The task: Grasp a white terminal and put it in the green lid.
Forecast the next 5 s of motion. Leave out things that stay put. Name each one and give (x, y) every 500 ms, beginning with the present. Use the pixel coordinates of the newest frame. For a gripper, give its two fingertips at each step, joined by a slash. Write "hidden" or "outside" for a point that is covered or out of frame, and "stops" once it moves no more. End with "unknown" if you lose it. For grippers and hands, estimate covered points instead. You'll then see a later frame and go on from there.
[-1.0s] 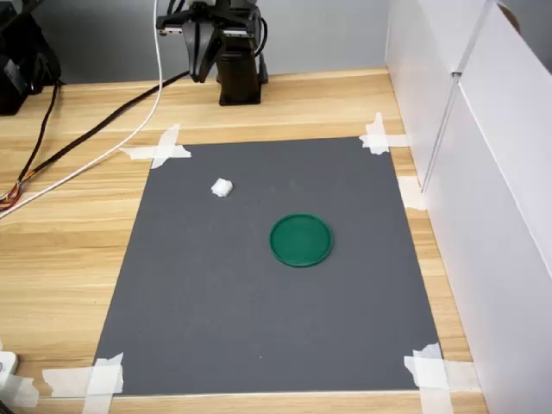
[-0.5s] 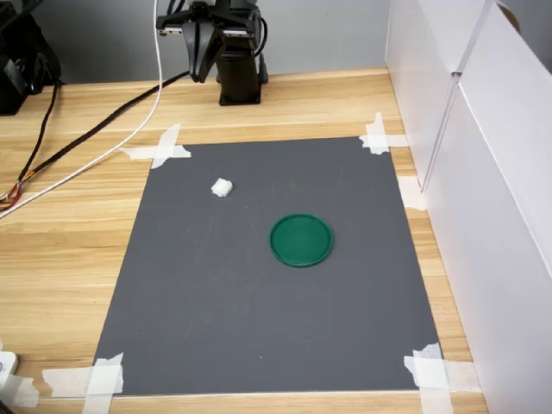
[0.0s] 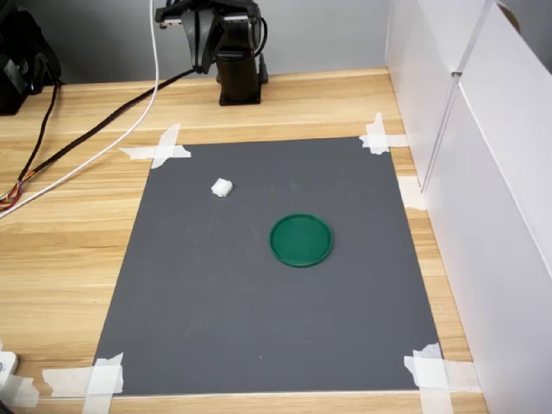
white terminal: (222, 187) (222, 187) (222, 187) (222, 187) (222, 187) (222, 187) (222, 187) (221, 188) (219, 189) (219, 178) (240, 159)
black robot gripper: (198, 72)/(205, 72) (183, 91)/(190, 91) (190, 136)/(197, 134) (209, 148)/(215, 146) (201, 155)/(229, 140) (192, 163)/(230, 144) (198, 180)/(234, 159) (202, 196)/(234, 175) (207, 196)/(226, 184) (206, 183)/(225, 172) (225, 166)/(243, 155)

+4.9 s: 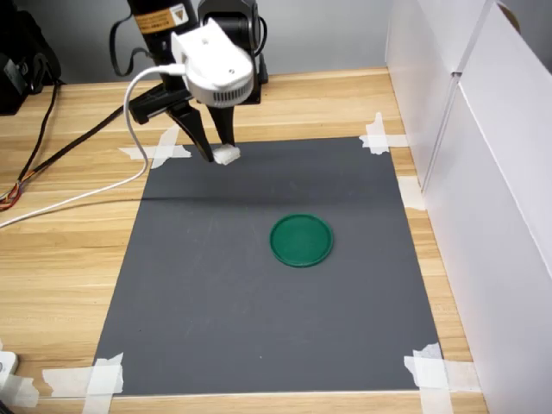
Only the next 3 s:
white terminal: (226, 154) (297, 179) (305, 219) (300, 226) (295, 232) stops
black robot gripper: (210, 161)/(230, 150) (282, 187)/(295, 174) (291, 226)/(304, 212) (287, 208)/(305, 194) (284, 189)/(306, 176) (246, 131)/(262, 124) (199, 64)/(206, 63)

